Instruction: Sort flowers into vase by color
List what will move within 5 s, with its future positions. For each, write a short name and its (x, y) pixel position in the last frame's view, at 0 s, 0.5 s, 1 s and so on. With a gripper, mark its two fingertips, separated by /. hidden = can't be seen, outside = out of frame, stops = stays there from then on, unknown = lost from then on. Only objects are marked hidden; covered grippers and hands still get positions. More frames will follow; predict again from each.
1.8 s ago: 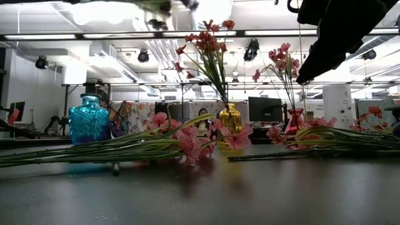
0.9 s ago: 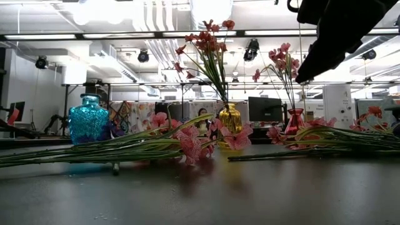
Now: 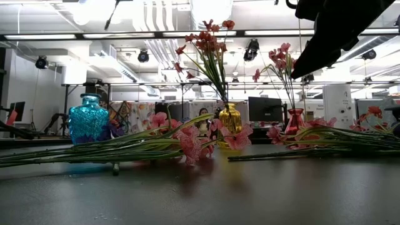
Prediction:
purple flower sprig: (125, 0) (111, 9) (106, 26) (108, 36) (110, 43) (109, 55) (108, 69) (107, 71) stops
left gripper: outside (112, 22)/(111, 19) (108, 37)/(106, 34) (109, 47)/(108, 44) (110, 52)/(109, 50) (111, 55)/(106, 55) (108, 57)/(100, 61) (96, 54)/(89, 62) (87, 44)/(83, 58) (74, 31)/(73, 49) (78, 11)/(79, 32)
right gripper: (291, 76)/(294, 79) (291, 76)/(294, 79) (289, 74)/(292, 77) (289, 74)/(292, 77) (289, 74)/(292, 77) (290, 70)/(291, 77) (291, 64)/(292, 77) (300, 65)/(304, 83) (342, 77)/(350, 100) (394, 78)/(399, 103) outside

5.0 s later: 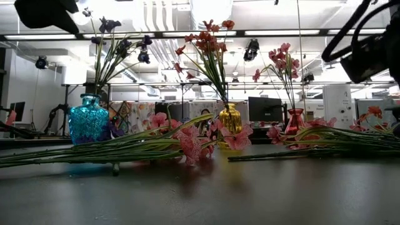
pink flower sprig: (334, 136) (333, 136) (331, 136) (315, 94) (298, 53) (281, 11) (293, 4) (297, 24) (294, 39) (291, 51) (288, 61)
left gripper: (78, 11)/(79, 32) (91, 16)/(90, 36) (101, 22)/(99, 43) (103, 24)/(100, 41) (106, 25)/(102, 40) (108, 26)/(104, 39) outside outside outside (139, 7)/(138, 4) (139, 7)/(138, 4)
right gripper: outside outside outside outside outside (283, 15)/(286, 19) (290, 8)/(292, 11) (290, 31)/(294, 34) (286, 47)/(290, 49) (283, 61)/(288, 62) (280, 70)/(286, 71)

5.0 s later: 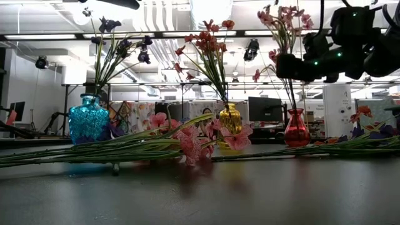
pink flower sprig: (288, 61) (284, 78) (284, 81) stops
purple flower sprig: (84, 144) (84, 144) (84, 144) (84, 144) (84, 144) (85, 144) (88, 145) (93, 133) (99, 112) (114, 80) (132, 47)
orange flower sprig: (132, 150) (132, 150) (132, 150) (132, 150) (132, 150) (133, 150) (135, 150) (147, 148) (165, 145) (185, 143) (203, 150)
pink flower bunch: (134, 145) (134, 145) (134, 145) (134, 145) (134, 145) (135, 145) (136, 145) (129, 131) (115, 107) (94, 76) (75, 61)
left gripper: (139, 7)/(138, 4) (139, 9)/(138, 5) (130, 18)/(125, 31) (125, 51)/(113, 68) (125, 97)/(105, 107) (124, 130)/(102, 135) (123, 143)/(107, 146) (121, 134)/(111, 135) (121, 110)/(113, 111) (125, 75)/(120, 76) (116, 48)/(112, 49)
right gripper: (280, 70)/(286, 71) (278, 78)/(286, 81) (286, 77)/(294, 76) (291, 78)/(298, 77) (295, 82)/(299, 84) (297, 85)/(300, 89) (298, 86)/(300, 90) (299, 88)/(302, 91) (301, 90)/(304, 93) (303, 93)/(306, 96) (305, 95)/(309, 98)

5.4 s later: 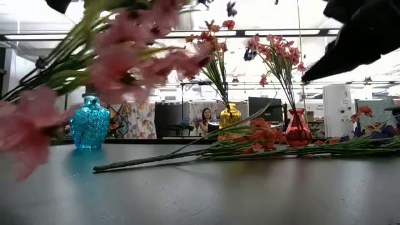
purple flower sprig: (125, 22) (130, 22) (123, 7) hidden hidden (132, 3) (124, 9) (119, 16) (115, 30) (113, 43) (114, 49)
pink flower bunch: (88, 69) (153, 131) (178, 152) (184, 156) stops
left gripper: (106, 28)/(102, 29) outside outside outside outside outside (130, 4)/(128, 3) (123, 18)/(121, 15) (120, 27)/(118, 24) (116, 36)/(114, 33) (115, 41)/(113, 38)
right gripper: (301, 78)/(304, 81) (301, 54)/(303, 57) (299, 36)/(296, 49) (296, 26)/(290, 43) (283, 31)/(281, 46) (261, 44)/(266, 54) (250, 52)/(257, 58) stops

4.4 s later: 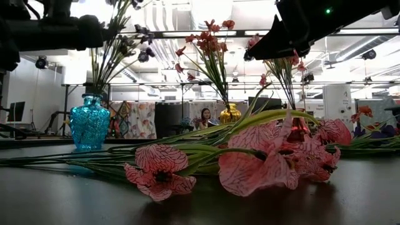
purple flower sprig: (112, 41) (113, 48) (114, 55) (111, 66) (111, 68) stops
orange flower sprig: (205, 149) (205, 149) (205, 149) (205, 149) (205, 149) (205, 149) (205, 149) (205, 149) (205, 149) (205, 149) (205, 134)
left gripper: (116, 35)/(114, 32) (115, 40)/(113, 37) (115, 45)/(113, 42) (117, 46)/(112, 43) (118, 35)/(110, 37) (118, 25)/(108, 32) (132, 8)/(123, 19) (193, 28)/(180, 40) (218, 106)/(186, 109) (199, 137)/(180, 139) (182, 134)/(176, 135)
right gripper: (248, 52)/(256, 59) (248, 53)/(256, 59) (248, 53)/(256, 60) (249, 55)/(257, 61) (253, 57)/(258, 66) (258, 58)/(259, 71) (296, 66)/(295, 92) (313, 62)/(316, 93) (313, 61)/(319, 92) stops

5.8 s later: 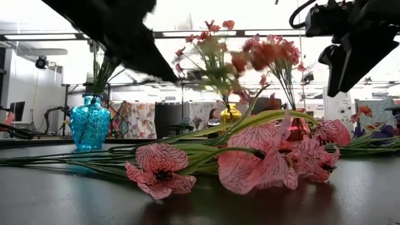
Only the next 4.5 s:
orange flower sprig: (206, 74) (199, 39) (195, 12) (202, 14) (208, 15) (209, 15) (217, 17) (244, 24) (244, 34) (243, 34)
left gripper: (178, 81)/(174, 81) (190, 39)/(186, 40) (200, 6)/(196, 7) (206, 8)/(203, 10) (211, 10)/(207, 13) (211, 9)/(205, 17) (209, 13)/(199, 26) (202, 37)/(184, 47) (199, 44)/(183, 51) (198, 47)/(182, 52)
right gripper: (319, 61)/(330, 96) (266, 37)/(277, 43) (223, 16)/(233, 0) (217, 11)/(226, 1) (213, 6)/(220, 2) (213, 4)/(219, 3) (217, 4)/(221, 6) (228, 18)/(235, 20) (232, 39)/(238, 39) (230, 36)/(237, 37)

